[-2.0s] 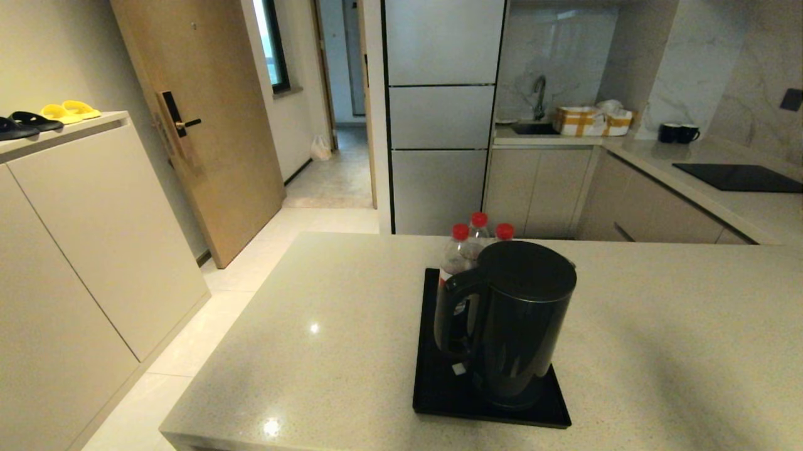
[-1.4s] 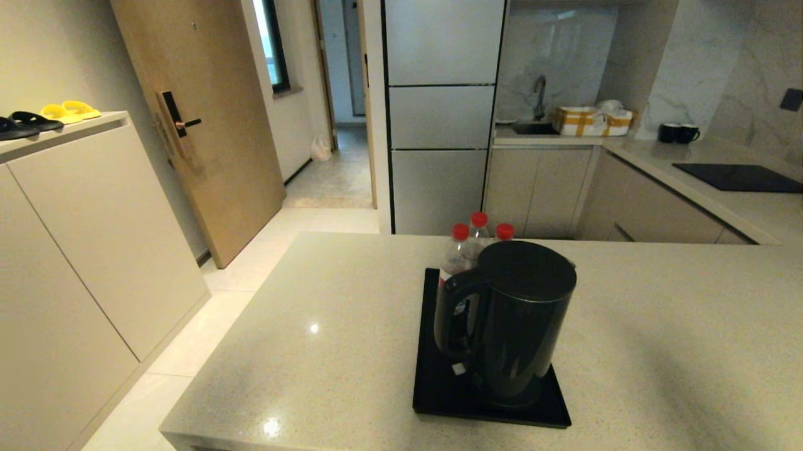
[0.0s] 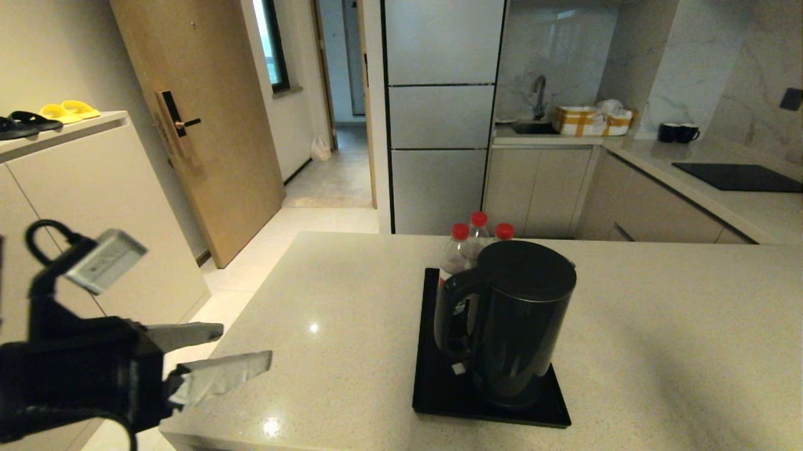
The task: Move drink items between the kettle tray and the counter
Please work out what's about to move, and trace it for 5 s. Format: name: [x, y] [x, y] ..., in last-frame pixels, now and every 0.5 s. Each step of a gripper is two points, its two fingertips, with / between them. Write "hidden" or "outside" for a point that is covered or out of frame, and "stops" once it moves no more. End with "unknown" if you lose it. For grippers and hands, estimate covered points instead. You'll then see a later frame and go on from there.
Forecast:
robot's left gripper: [213, 318]/[266, 342] [284, 332]/[330, 368] [308, 333]/[355, 371] [331, 330]/[381, 371] [347, 340]/[366, 354] [376, 328]/[378, 330] [395, 315]/[421, 329] [401, 321]/[454, 352] [407, 306]/[471, 338] [396, 293]/[456, 313] [399, 283]/[458, 296]

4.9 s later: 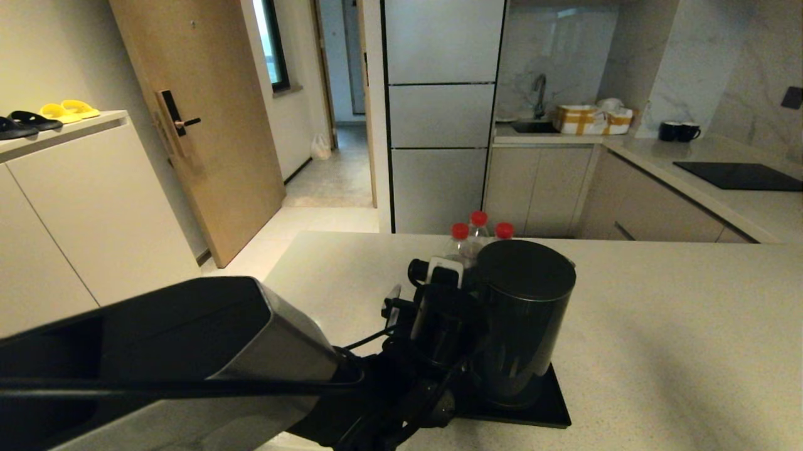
black electric kettle: [509, 322] [515, 318] [515, 319] [514, 319] [508, 317] [506, 315] [510, 309] [510, 294] [464, 268] [397, 249] [360, 250]
robot's left gripper: [397, 284]/[456, 298] [406, 282]/[465, 293] [402, 285]/[458, 296] [403, 284]/[456, 294] [420, 282]/[437, 285] [421, 276]/[435, 278] [424, 262]/[438, 263] [425, 249]/[440, 250] [374, 221]/[389, 221] [312, 212]/[327, 211] [283, 223]/[298, 221]

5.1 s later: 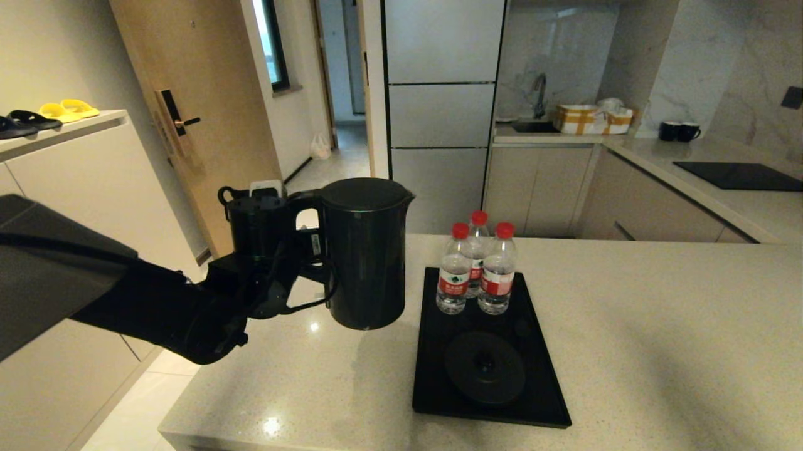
black electric kettle: [359, 252] [352, 274] [344, 282] stops
robot's left gripper: [283, 226]/[297, 224] [284, 250]/[297, 248] [282, 264]/[295, 262] [272, 276]/[298, 275] [261, 277]/[306, 274] [245, 281]/[300, 278] [214, 275]/[282, 272] [188, 280]/[239, 284] [172, 305]/[175, 306] [247, 353]/[250, 355] [343, 325]/[346, 327]

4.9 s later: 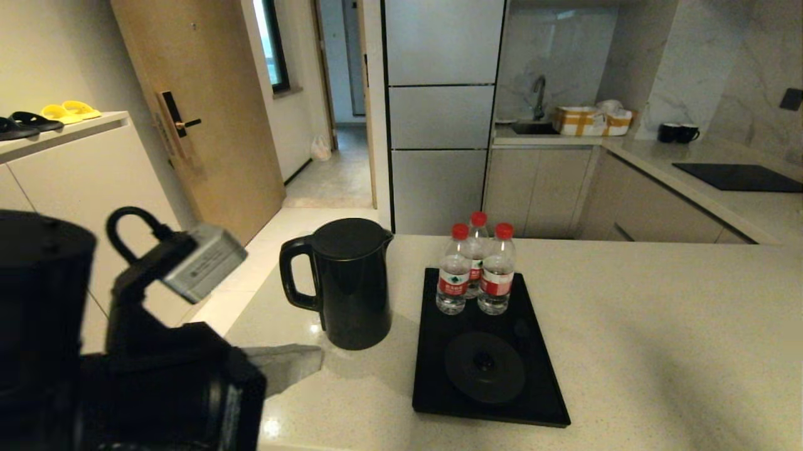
robot's left gripper: [315, 339]/[317, 340] [391, 286]/[394, 287] [411, 260]/[422, 262] [414, 251]/[455, 257] [425, 233]/[474, 241] [431, 240]/[480, 252] [418, 242]/[465, 253] [411, 244]/[457, 255] [415, 245]/[461, 257] [428, 252]/[456, 259] [445, 252]/[447, 253]

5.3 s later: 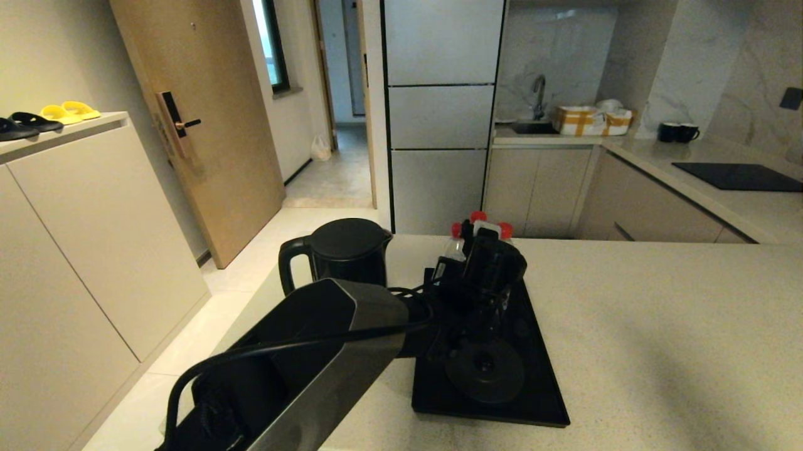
robot's left gripper: [455, 254]/[457, 255] [458, 265]/[460, 266] [431, 261]/[434, 262] [314, 217]/[317, 218] outside outside outside outside outside stops

